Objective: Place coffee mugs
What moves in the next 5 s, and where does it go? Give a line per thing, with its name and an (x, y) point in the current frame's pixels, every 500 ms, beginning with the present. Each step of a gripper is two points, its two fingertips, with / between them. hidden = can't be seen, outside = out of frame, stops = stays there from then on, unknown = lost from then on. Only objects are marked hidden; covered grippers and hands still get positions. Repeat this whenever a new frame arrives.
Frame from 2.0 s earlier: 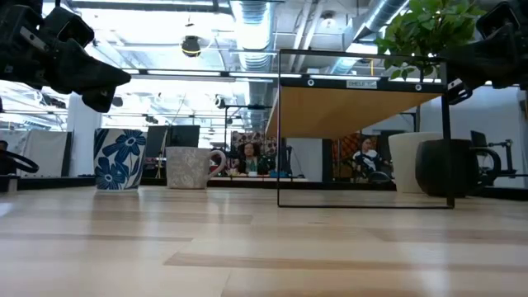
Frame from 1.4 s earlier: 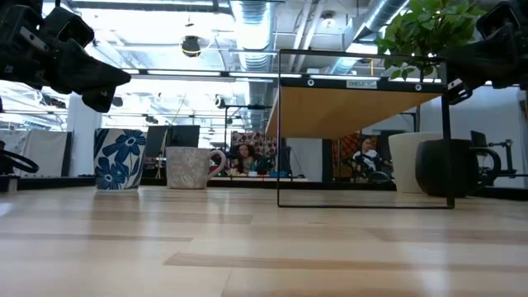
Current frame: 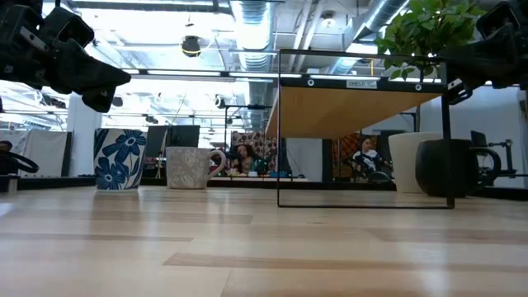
robot's right gripper: (437, 60)/(433, 63) (437, 60)/(433, 63) (437, 60)/(433, 63) (437, 60)/(433, 63) (437, 60)/(433, 63) (437, 60)/(433, 63) (437, 60)/(433, 63) (437, 60)/(433, 63) (437, 60)/(433, 63) (437, 60)/(433, 63) (428, 9)/(426, 13)

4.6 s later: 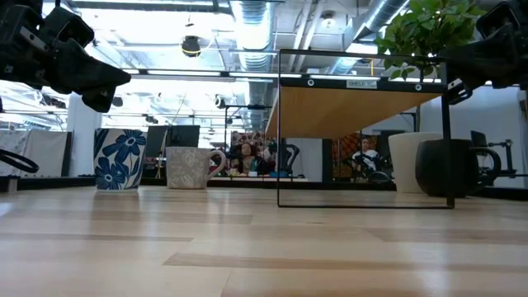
black mug: (455, 167) (455, 167) (455, 167) (455, 167) (455, 167) (453, 165) (449, 160) (420, 103) (353, 41) (330, 86) hidden
robot's right gripper: (437, 59)/(433, 62) outside (393, 1)/(395, 12) (450, 93)/(473, 93) (455, 134)/(479, 131) (458, 155)/(481, 152) (461, 143)/(464, 142) (434, 82)/(436, 82) (359, 43)/(361, 43) (331, 81)/(333, 81) (331, 95)/(333, 95)

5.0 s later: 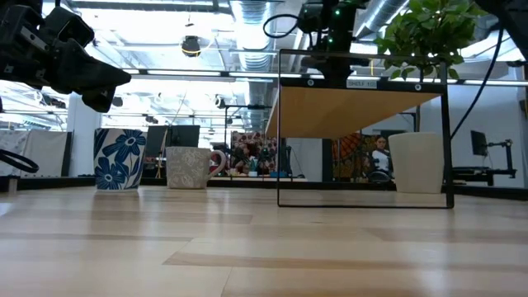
robot's left gripper: (126, 79)/(126, 79) (126, 79)/(126, 79) (126, 79)/(126, 79) (126, 79)/(126, 79) (126, 79)/(126, 79) (126, 79)/(126, 79) (126, 79)/(126, 79) (131, 79)/(131, 79) (134, 15)/(134, 15) (170, 74)/(178, 64) (188, 135)/(198, 131)
robot's right gripper: (331, 95)/(333, 95) (335, 97)/(338, 96) (333, 95)/(339, 95) (325, 65)/(337, 68) outside/(331, 13) outside/(393, 23) outside/(399, 12) outside outside outside outside/(367, 4)

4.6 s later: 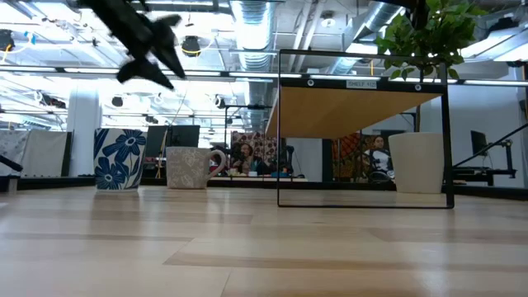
pale pink patterned mug: (193, 167) (190, 157) (188, 146) (197, 127) (254, 79) (280, 82) (279, 101) (280, 104) stops
robot's left gripper: (175, 90)/(184, 81) (190, 141)/(199, 138) (185, 161)/(191, 162) (204, 108)/(204, 108) (257, 43)/(257, 43) (275, 83)/(275, 83) (276, 93)/(276, 93) (277, 99)/(276, 99) (279, 95)/(278, 96) (271, 64)/(272, 65) (262, 12)/(262, 11)
robot's right gripper: outside outside/(367, 4) outside/(367, 6) outside/(367, 6) outside/(367, 6) outside/(367, 6) outside/(367, 7) outside/(367, 7) outside/(367, 7) outside/(367, 6) outside/(364, 12)

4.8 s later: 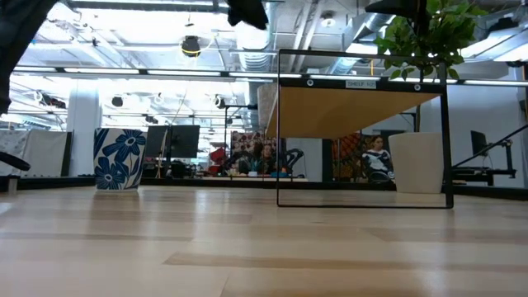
robot's left gripper: (263, 29)/(264, 25) (249, 5)/(249, 5) outside outside stops
robot's right gripper: outside/(365, 10) outside/(364, 12) outside/(364, 11) outside/(449, 18) outside outside outside outside outside (365, 8)/(366, 9) (354, 68)/(355, 68)

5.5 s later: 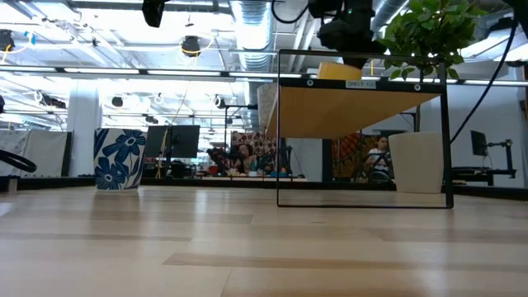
robot's left gripper: outside outside outside outside outside outside outside outside (192, 28)/(194, 25) (131, 110)/(143, 108) (122, 142)/(134, 146)
robot's right gripper: (350, 81)/(352, 81) (350, 81)/(353, 82) (350, 81)/(354, 83) (346, 78)/(356, 81) (328, 7)/(334, 20) outside outside outside outside outside outside

